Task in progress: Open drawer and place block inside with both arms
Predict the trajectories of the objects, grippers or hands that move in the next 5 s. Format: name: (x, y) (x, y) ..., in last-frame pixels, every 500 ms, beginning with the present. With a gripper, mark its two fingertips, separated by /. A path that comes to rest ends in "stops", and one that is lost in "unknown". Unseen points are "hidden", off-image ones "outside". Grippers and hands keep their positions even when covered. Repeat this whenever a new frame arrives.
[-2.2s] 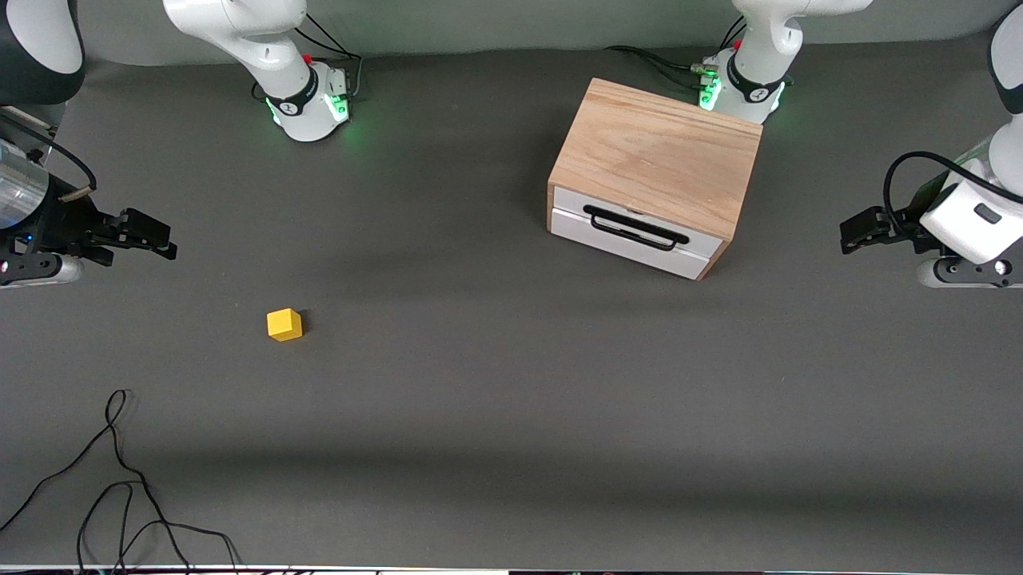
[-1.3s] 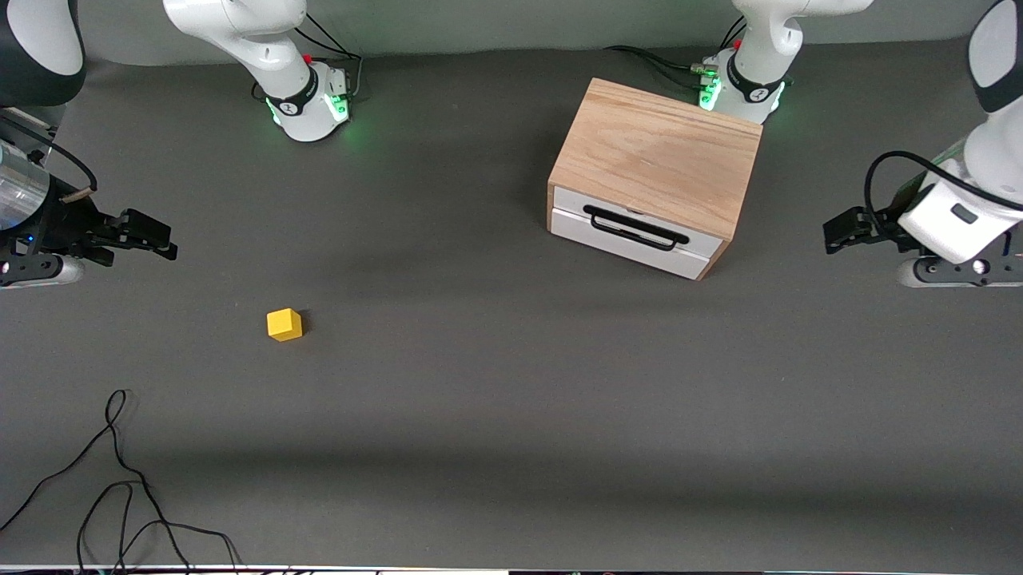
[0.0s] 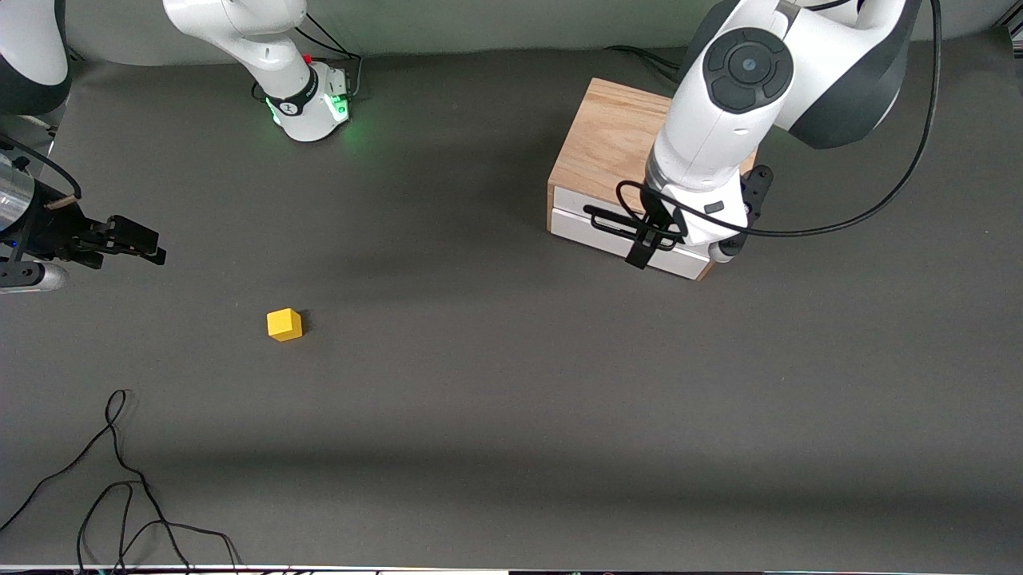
white-fronted wooden drawer: (649, 192) (649, 192) (649, 192) (649, 192) (649, 192) (649, 192) (649, 192) (643, 205) (637, 219) (631, 232) (626, 241)
robot's left gripper: (636, 257)/(661, 208) (630, 258)/(652, 208) (624, 268)/(644, 221) (616, 271)/(636, 227) (615, 272)/(634, 230) (614, 270)/(633, 229) (610, 276)/(629, 236) (607, 284)/(626, 244) (597, 310)/(615, 269) (589, 327)/(608, 286) (585, 336)/(604, 294)
robot's right gripper: (104, 263)/(162, 259) (105, 275)/(163, 271) (117, 286)/(177, 281) (118, 286)/(178, 282) (114, 283)/(174, 281) (117, 281)/(175, 278) (123, 275)/(181, 270) (128, 273)/(186, 268) stops

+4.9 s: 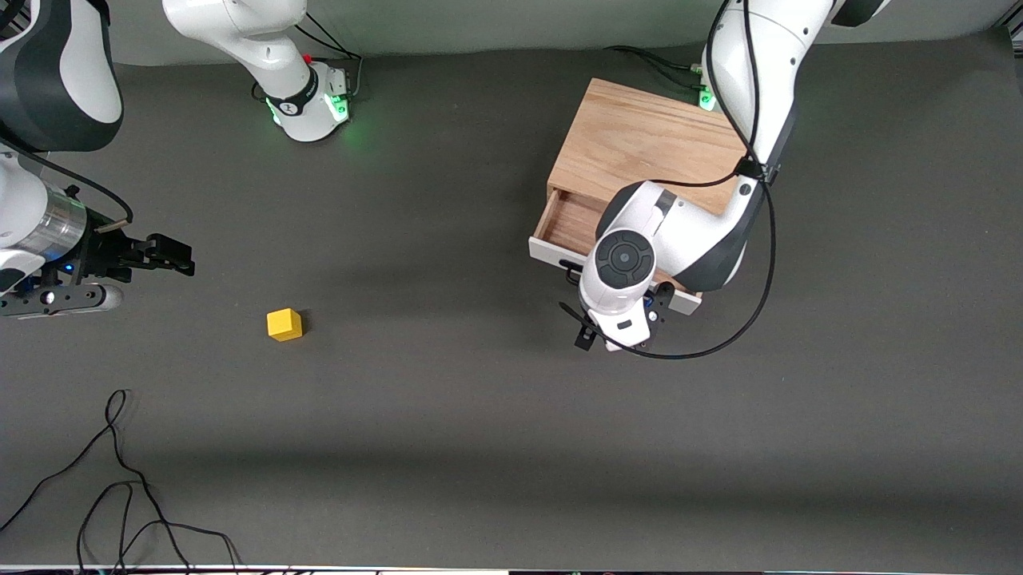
white-fronted wooden drawer: (627, 240) (623, 250) (619, 258) stops
robot's left gripper: (586, 334)/(605, 293) (579, 349)/(597, 308) (574, 358)/(593, 318) (573, 369)/(593, 327) (650, 385)/(677, 339) (771, 338)/(820, 308) (834, 283)/(895, 272) (852, 253)/(917, 253) stops
robot's right gripper: (133, 276)/(191, 270) (147, 290)/(203, 284) (172, 305)/(225, 297) (192, 309)/(241, 301) (197, 313)/(245, 304) (217, 321)/(263, 311) (251, 326)/(292, 318) (260, 329)/(299, 322) (271, 331)/(294, 326) (255, 342)/(279, 336) (257, 334)/(286, 327)

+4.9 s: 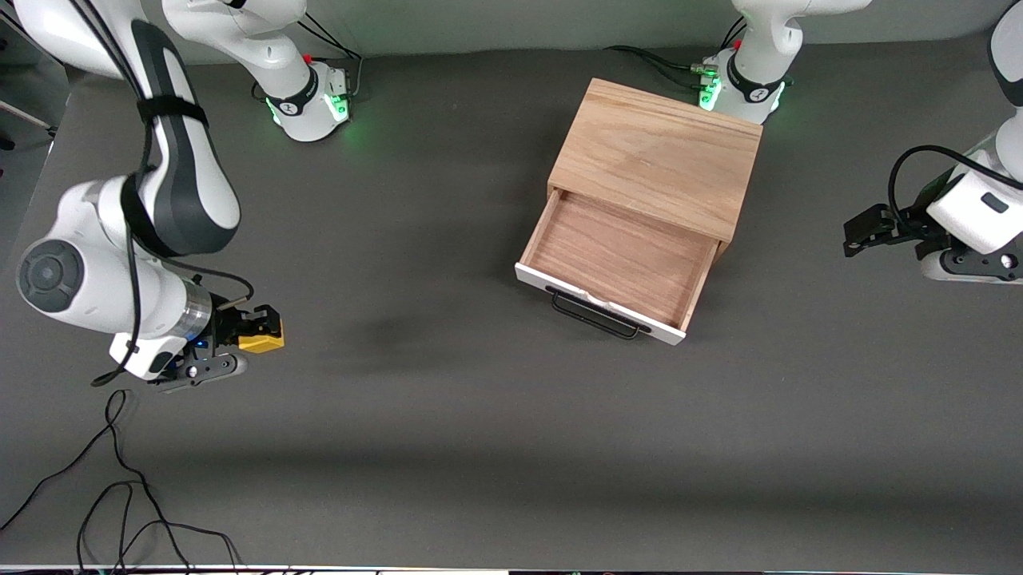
yellow block: (262, 332) (319, 301) (448, 251) (549, 240) hidden hidden hidden hidden (598, 267) stops
robot's right gripper: (249, 340)/(277, 332) (298, 306)/(330, 301) (432, 248)/(466, 248) (537, 240)/(568, 244) (580, 244)/(608, 248) (586, 247)/(613, 251) (585, 252)/(612, 256) (580, 248)/(626, 255) (549, 249)/(601, 258) (415, 268)/(474, 271) (288, 280)/(345, 276)

